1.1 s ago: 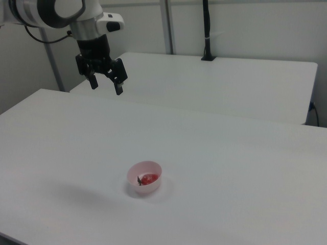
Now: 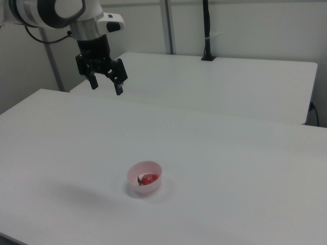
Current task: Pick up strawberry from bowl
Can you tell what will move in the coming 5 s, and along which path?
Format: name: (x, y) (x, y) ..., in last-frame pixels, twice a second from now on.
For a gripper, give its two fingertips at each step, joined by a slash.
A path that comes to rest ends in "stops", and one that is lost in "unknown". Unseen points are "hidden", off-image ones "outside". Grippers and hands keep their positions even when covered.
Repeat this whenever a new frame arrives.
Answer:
red strawberry: (148, 180) (148, 180) (148, 180) (148, 180) (148, 180) (148, 180) (148, 180) (147, 178) (144, 173) (140, 168) (146, 174)
gripper: (120, 93)/(97, 88) (121, 94)/(98, 89) (136, 107)/(110, 105) (154, 140)/(129, 138) (152, 161)/(134, 152) (152, 179)/(138, 168) (153, 181)/(141, 171) (151, 186)/(140, 177) (149, 184)/(143, 179) (144, 172)/(139, 167) (156, 179)/(146, 175)

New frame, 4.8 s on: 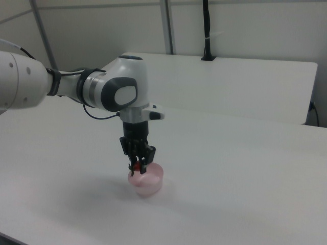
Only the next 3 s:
red strawberry: (138, 165) (157, 186) (176, 207) (180, 214) (178, 218) stops
gripper: (143, 173)/(135, 169) (179, 195)/(167, 192) (186, 211)/(174, 207) (195, 204)/(168, 196) (166, 148)/(139, 141) (117, 103)/(95, 94) (112, 91)/(90, 84)

